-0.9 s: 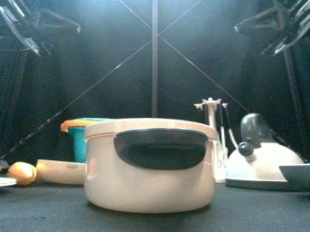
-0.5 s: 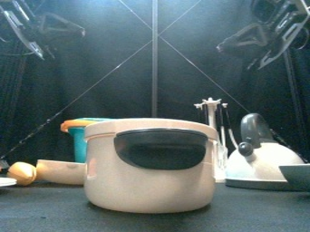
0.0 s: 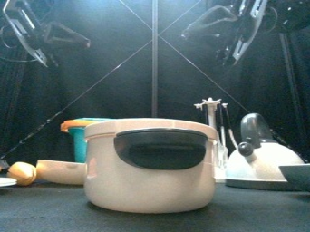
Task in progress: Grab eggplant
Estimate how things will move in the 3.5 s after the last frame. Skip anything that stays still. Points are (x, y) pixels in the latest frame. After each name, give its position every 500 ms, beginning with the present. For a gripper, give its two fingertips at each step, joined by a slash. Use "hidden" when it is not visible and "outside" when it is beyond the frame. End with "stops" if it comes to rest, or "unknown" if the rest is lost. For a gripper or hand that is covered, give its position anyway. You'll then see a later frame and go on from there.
beige pot with black handle: (150, 165) (150, 165) (150, 165) (150, 165) (155, 165) (174, 166) (172, 166) (160, 165)
left gripper: (89, 43)/(88, 46) (88, 49)/(87, 52) (86, 54)/(85, 57) (83, 58)/(82, 61) (82, 60)/(80, 63) (80, 63)/(78, 66) (78, 68)/(77, 71) (77, 69)/(75, 72)
right gripper: (183, 34)/(184, 37) (157, 39)/(158, 52) (132, 50)/(141, 93) (142, 98)/(143, 126) (145, 130)/(145, 143) (155, 170)/(154, 164) (150, 166)/(149, 163) (120, 105)/(125, 117)

